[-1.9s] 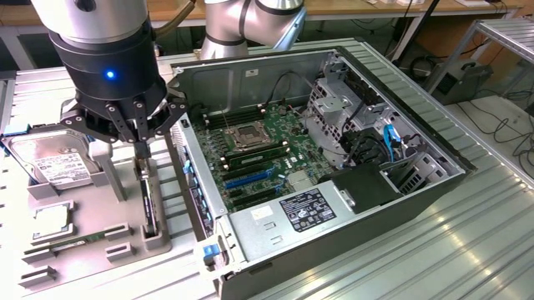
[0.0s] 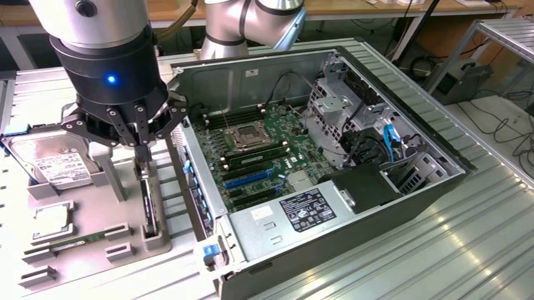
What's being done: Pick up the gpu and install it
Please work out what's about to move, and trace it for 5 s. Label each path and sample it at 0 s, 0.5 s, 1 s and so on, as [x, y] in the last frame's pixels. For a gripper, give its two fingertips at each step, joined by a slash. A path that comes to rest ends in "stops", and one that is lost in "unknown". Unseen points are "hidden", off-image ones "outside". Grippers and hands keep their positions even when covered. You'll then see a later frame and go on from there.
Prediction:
gripper: [146, 157]/[146, 157] [146, 159]/[146, 159] [147, 160]/[146, 160] [147, 162]/[147, 162] [148, 163]/[147, 163] [148, 164]/[147, 164] [148, 165]/[148, 165] stops

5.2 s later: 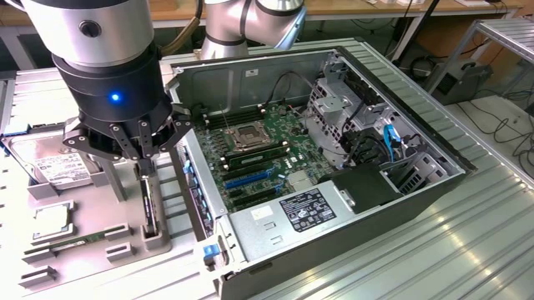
gripper: [149, 169]/[149, 169] [149, 170]/[149, 170] [150, 171]/[149, 171] [150, 173]/[150, 173] [150, 173]/[150, 173] [150, 173]/[150, 173] [158, 175]/[131, 180] [158, 182]/[132, 187] [159, 186]/[134, 192] stops

